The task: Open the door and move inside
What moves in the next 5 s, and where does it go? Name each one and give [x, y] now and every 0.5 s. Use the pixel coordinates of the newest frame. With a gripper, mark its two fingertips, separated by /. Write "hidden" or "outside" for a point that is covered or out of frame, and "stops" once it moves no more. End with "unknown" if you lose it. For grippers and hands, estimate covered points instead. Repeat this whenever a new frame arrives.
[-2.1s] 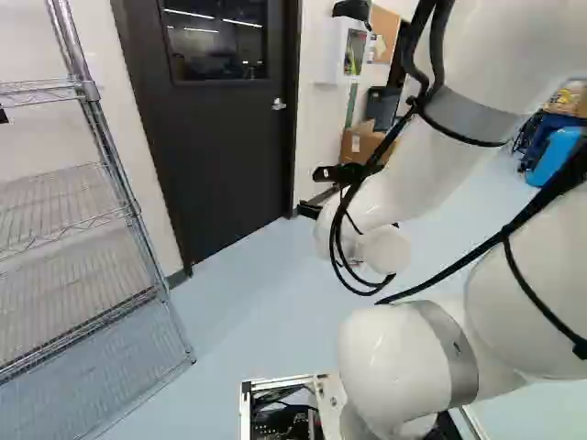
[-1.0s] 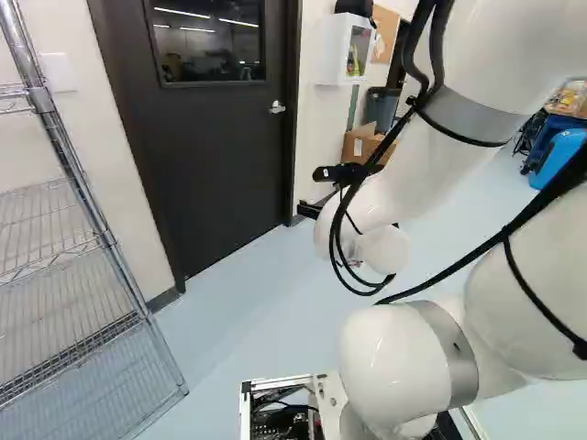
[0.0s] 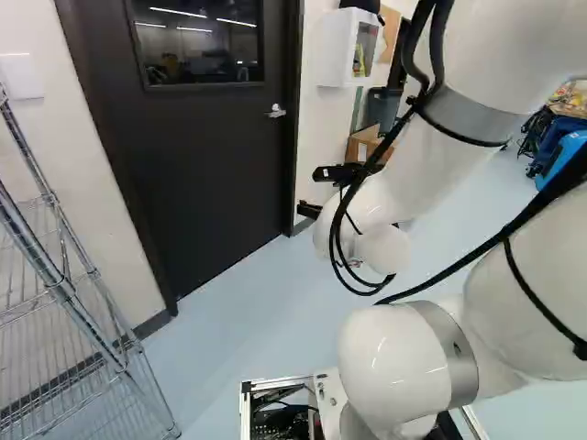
dark door with window: [205, 126] [199, 129] [192, 133] [181, 137] [178, 139] [197, 141] [216, 142] [220, 144] [217, 145] stops
robot's right gripper: [304, 199]/[343, 197] [304, 199]/[343, 197] [304, 199]/[343, 197] [304, 199]/[343, 197] [304, 199]/[343, 197] [304, 199]/[343, 197] [304, 199]/[343, 197] [304, 199]/[343, 197] [304, 199]/[343, 197] [302, 191]/[342, 189] [297, 175]/[335, 173]

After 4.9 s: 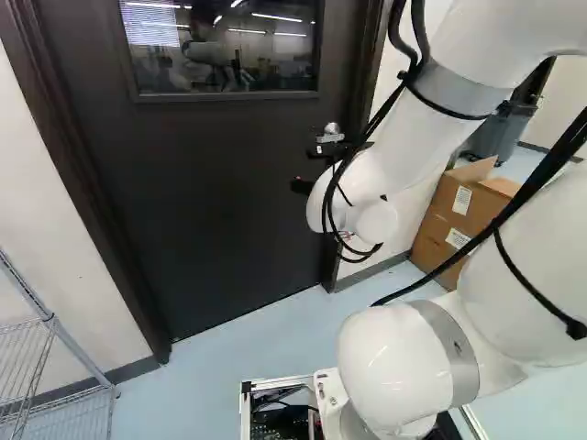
robot's right gripper: [298, 178]/[336, 176] [294, 164]/[333, 163] [293, 150]/[331, 149] [292, 136]/[329, 135] [291, 124]/[328, 124] [286, 123]/[322, 123] [284, 128]/[320, 128] [284, 138]/[318, 137] [284, 148]/[317, 146] [284, 157]/[317, 156] [284, 160]/[317, 159]

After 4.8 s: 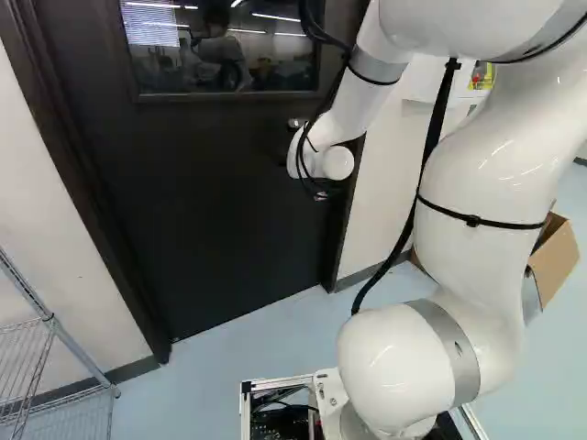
robot's right gripper: [284, 160]/[316, 158] [289, 162]/[323, 161] [294, 156]/[329, 155] [295, 146]/[331, 146] [295, 136]/[332, 136] [296, 122]/[332, 122] [294, 117]/[329, 117] [294, 127]/[328, 127] [294, 137]/[328, 137] [294, 147]/[327, 146] [293, 156]/[326, 155]

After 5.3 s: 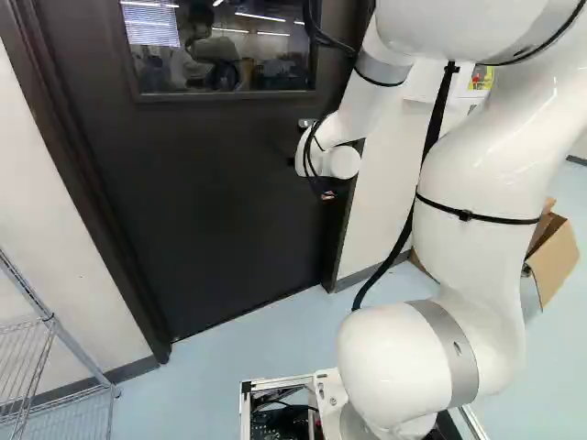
dark door with window: [211, 146] [209, 144] [207, 142] [203, 141] [200, 139] [197, 139] [194, 138] [190, 136] [186, 135] stops
robot's right gripper: [293, 159]/[326, 158] [295, 155]/[327, 157] [288, 151]/[318, 154] [279, 148]/[308, 150] [276, 148]/[305, 150] [265, 151]/[295, 151] [246, 157]/[275, 151] [237, 155]/[265, 148] [236, 153]/[264, 147] [242, 157]/[271, 150] [250, 160]/[280, 154]

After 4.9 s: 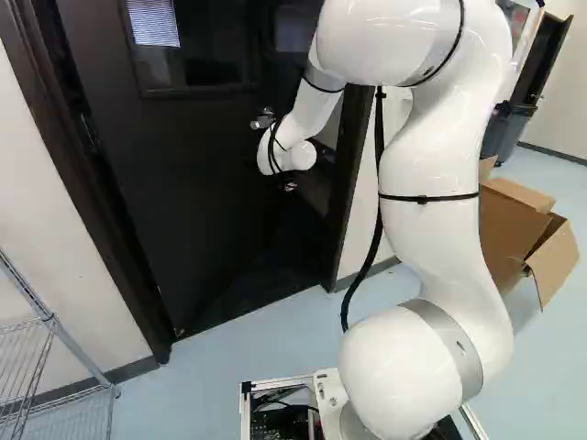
dark door with window: [183, 135] [183, 135] [183, 135] [183, 135] [183, 135] [183, 135] [183, 135] [184, 135] [185, 137] [195, 139] [223, 140]
robot's right gripper: [248, 159]/[278, 153] [256, 163]/[287, 157] [268, 166]/[301, 162] [277, 170]/[311, 166] [279, 175]/[313, 167] [284, 180]/[320, 170] stops

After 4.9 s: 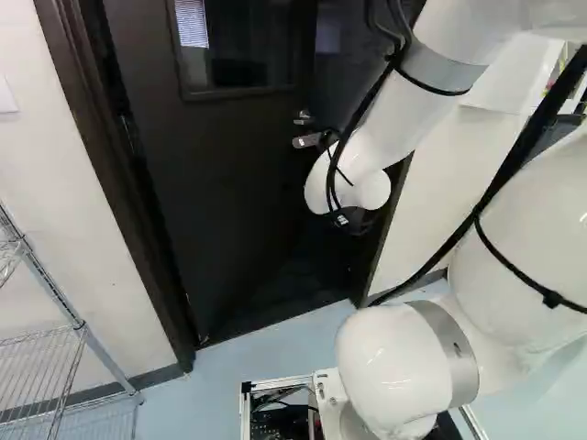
dark door with window: [222, 139] [227, 141] [233, 143] [240, 146] [244, 148] [243, 148] [243, 148] [242, 148] [236, 146] [224, 142] [218, 140]
robot's right gripper: [285, 180]/[320, 170] [285, 180]/[320, 170] [285, 180]/[320, 170] [285, 180]/[320, 170] [285, 180]/[320, 170] [284, 179]/[319, 169] [275, 174]/[308, 165] [264, 172]/[297, 162] [255, 171]/[287, 161] [245, 170]/[277, 159] [240, 166]/[272, 158]

